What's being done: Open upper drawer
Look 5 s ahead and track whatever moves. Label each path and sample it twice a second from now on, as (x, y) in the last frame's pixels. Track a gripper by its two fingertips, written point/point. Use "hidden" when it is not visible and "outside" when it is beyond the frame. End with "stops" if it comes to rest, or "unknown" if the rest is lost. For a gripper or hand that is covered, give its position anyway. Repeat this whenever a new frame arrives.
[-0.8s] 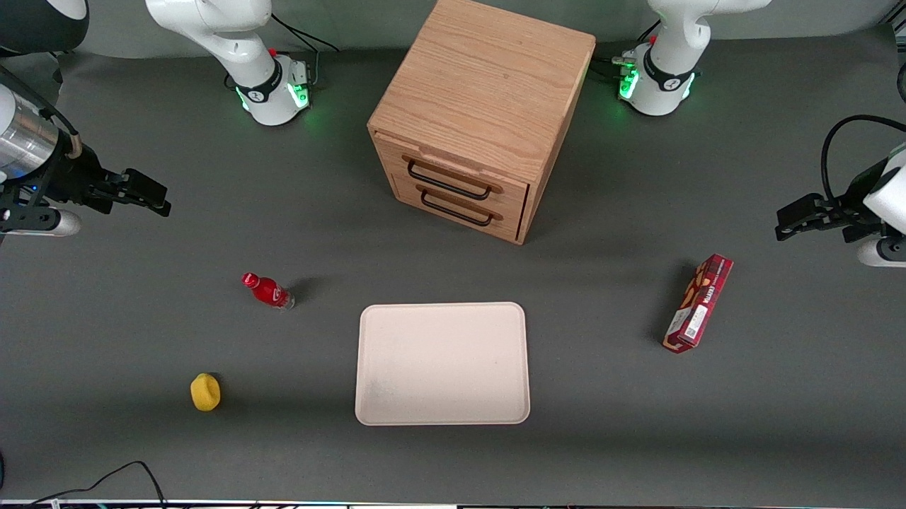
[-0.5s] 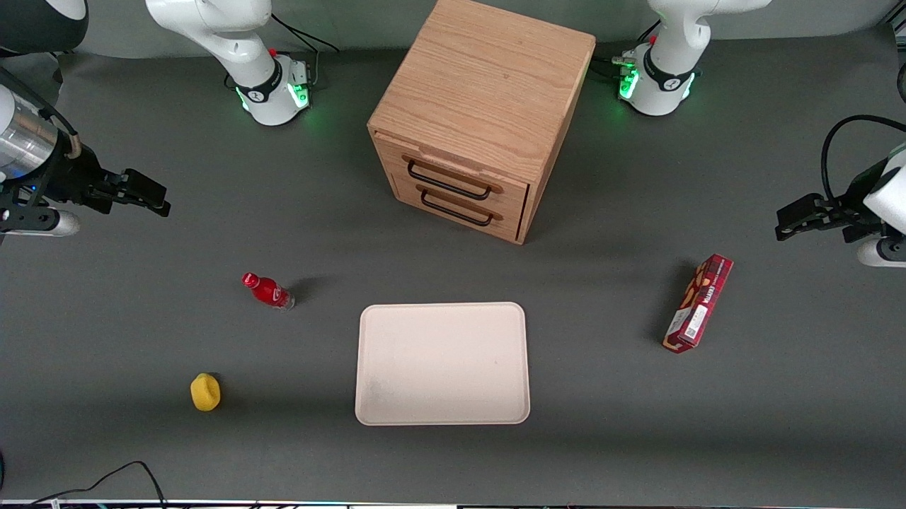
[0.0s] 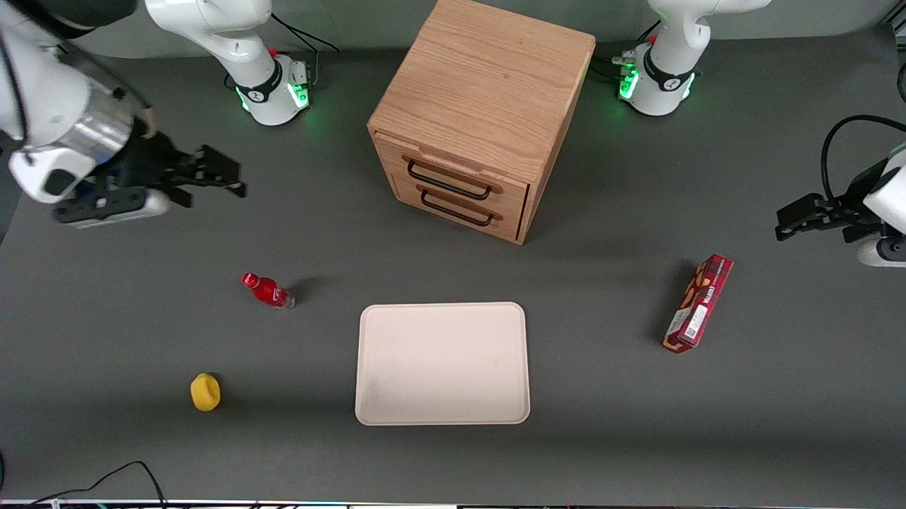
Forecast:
wooden upper drawer with black handle: (473, 122) (473, 122) (473, 122) (473, 122) (473, 122) (472, 124) (471, 126) (470, 128) (467, 133) (464, 140) (459, 153)
gripper: (196, 202)/(246, 192) (335, 210)/(382, 182) (392, 232)/(426, 192) (420, 230)/(449, 190) (426, 229)/(452, 190) (430, 221)/(453, 182) (423, 227)/(445, 188) (422, 226)/(443, 186) (415, 234)/(435, 194) (415, 241)/(435, 201) (400, 257)/(419, 216)

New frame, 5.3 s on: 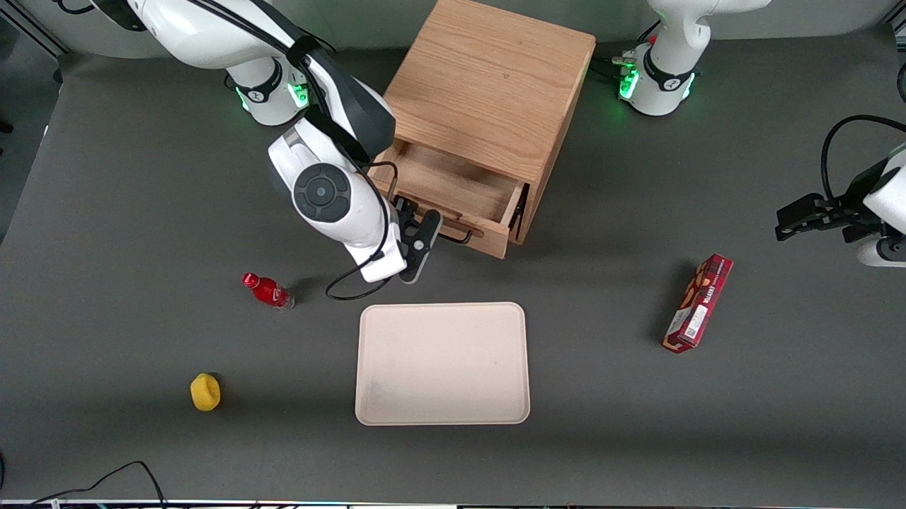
wooden upper drawer with black handle: (454, 163) (450, 173) (448, 178) (443, 187) (438, 199) (430, 213) (423, 224) stops
gripper: (393, 266)/(412, 225) (383, 275)/(403, 236) (383, 278)/(405, 239) (377, 287)/(401, 249) (362, 300)/(386, 262) (347, 313)/(372, 275) (334, 325)/(359, 286) (340, 324)/(364, 285) (337, 313)/(362, 270) (234, 270)/(267, 229) (110, 220)/(162, 217)

